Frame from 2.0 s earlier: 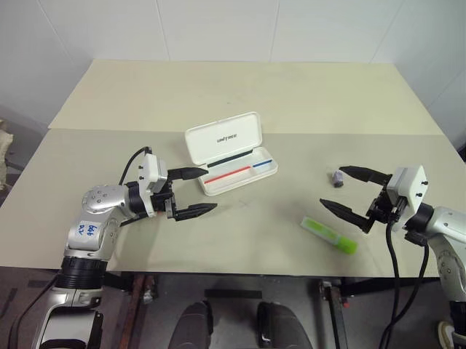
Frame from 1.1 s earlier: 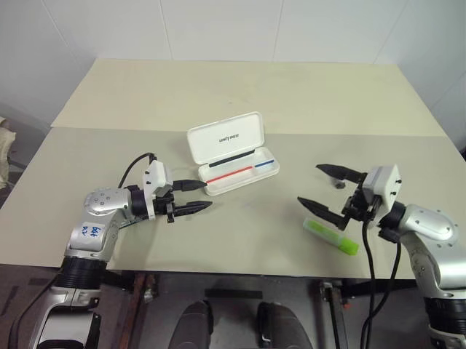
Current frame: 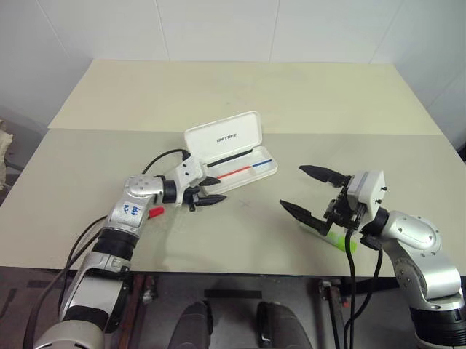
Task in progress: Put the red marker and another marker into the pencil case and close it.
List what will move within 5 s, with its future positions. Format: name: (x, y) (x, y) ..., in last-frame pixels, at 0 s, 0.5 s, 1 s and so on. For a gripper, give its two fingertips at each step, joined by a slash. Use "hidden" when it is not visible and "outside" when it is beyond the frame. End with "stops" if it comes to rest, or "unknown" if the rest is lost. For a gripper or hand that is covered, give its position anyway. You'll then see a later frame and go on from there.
white pencil case: (231, 154) (230, 154) (236, 155) (241, 164) (247, 178) (248, 183) (245, 182) stops
left gripper: (221, 181)/(226, 197) (225, 185)/(229, 200) (226, 187)/(229, 195) (226, 196)/(229, 203) (227, 210)/(229, 220) (230, 211)/(229, 235) (212, 202)/(214, 235) (171, 200)/(175, 232) (132, 202)/(141, 234) (118, 205)/(128, 233) (127, 209)/(135, 230)
right gripper: (299, 167)/(279, 201) (299, 162)/(278, 197) (299, 157)/(278, 193) (298, 156)/(278, 193) (296, 158)/(277, 194) (294, 160)/(275, 195) (288, 159)/(270, 194) (281, 159)/(265, 194) (276, 160)/(261, 195) (274, 161)/(260, 196) (274, 168)/(263, 205)

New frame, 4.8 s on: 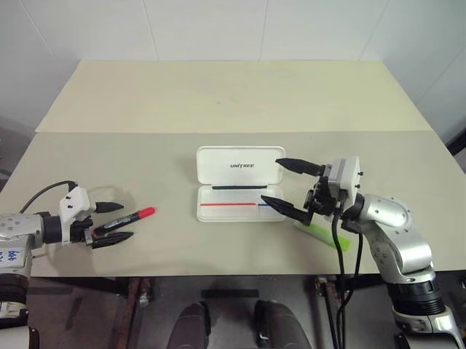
black marker with red cap: (127, 220) (130, 218) (156, 201) (197, 188) (229, 185) (244, 188) (245, 193) (242, 195) (241, 195) stops
green highlighter: (323, 235) (323, 235) (323, 235) (323, 235) (323, 235) (323, 235) (323, 235) (323, 234) (323, 232) (323, 229) (322, 225)
left gripper: (124, 207)/(134, 233) (132, 212)/(136, 225) (158, 198)/(160, 206) (199, 184)/(202, 193) (232, 181)/(234, 190) (246, 183)/(247, 194) (246, 176)/(247, 198) (218, 173)/(218, 206) (173, 187)/(174, 219) (174, 181)/(176, 215) (176, 176)/(177, 211)
right gripper: (275, 161)/(261, 196) (271, 179)/(265, 220) (284, 180)/(279, 220) (301, 178)/(292, 214) (307, 179)/(295, 216) (309, 180)/(295, 217) (310, 182)/(295, 217) (317, 194)/(302, 226) (329, 218)/(318, 243) (331, 221)/(321, 240) (332, 224)/(324, 236)

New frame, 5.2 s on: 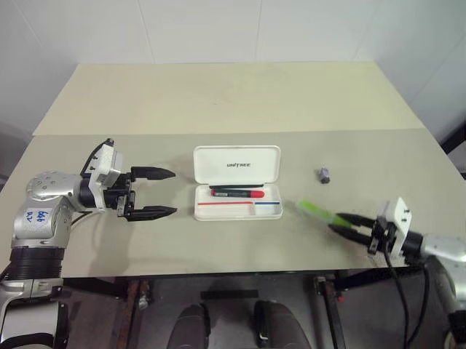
green highlighter: (324, 215) (278, 211) (233, 206) (219, 207) stops
small purple eraser: (324, 175) (322, 174) (321, 173) (319, 172) (318, 172) hidden (318, 172) (320, 173) (320, 172) (289, 169) (264, 200)
left gripper: (175, 175)/(178, 209) (174, 182)/(176, 216) (172, 188)/(175, 223) (171, 188)/(176, 222) (172, 186)/(177, 221) (177, 185)/(183, 219) (196, 173)/(204, 209) (201, 174)/(210, 209) (202, 171)/(210, 207) (199, 172)/(208, 209) (198, 177)/(206, 212)
right gripper: (335, 214)/(328, 225) (289, 206)/(284, 219) (242, 199)/(240, 213) (227, 201)/(227, 214) (228, 194)/(230, 218) (245, 169)/(245, 205) (334, 138)/(312, 161) (323, 168)/(304, 172) (323, 169)/(315, 173) (287, 164)/(282, 171) (260, 195)/(257, 204)

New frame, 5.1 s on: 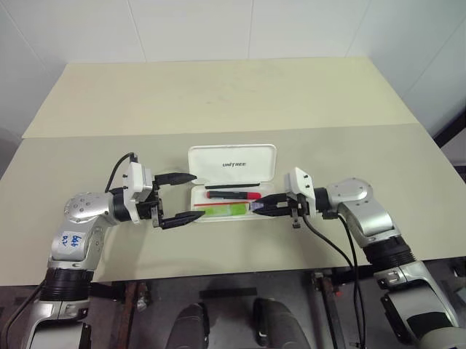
white pencil case: (233, 182) (233, 182) (233, 182) (233, 182) (233, 182) (233, 182) (233, 182) (236, 190) (240, 199) stops
left gripper: (197, 177)/(205, 212) (194, 177)/(202, 212) (194, 172)/(203, 208) (185, 175)/(194, 208) (175, 170)/(182, 193) (165, 154)/(167, 158) (174, 143)/(176, 146) (198, 166)/(199, 170) (218, 191)/(218, 195) (226, 193)/(226, 197) (207, 180)/(207, 184)
right gripper: (254, 201)/(252, 211) (259, 201)/(256, 212) (258, 191)/(258, 223) (293, 172)/(289, 206) (319, 162)/(310, 197) (316, 161)/(307, 196) (312, 159)/(302, 194) (309, 160)/(299, 195) (307, 162)/(296, 196) (305, 164)/(293, 198) (305, 167)/(293, 200)

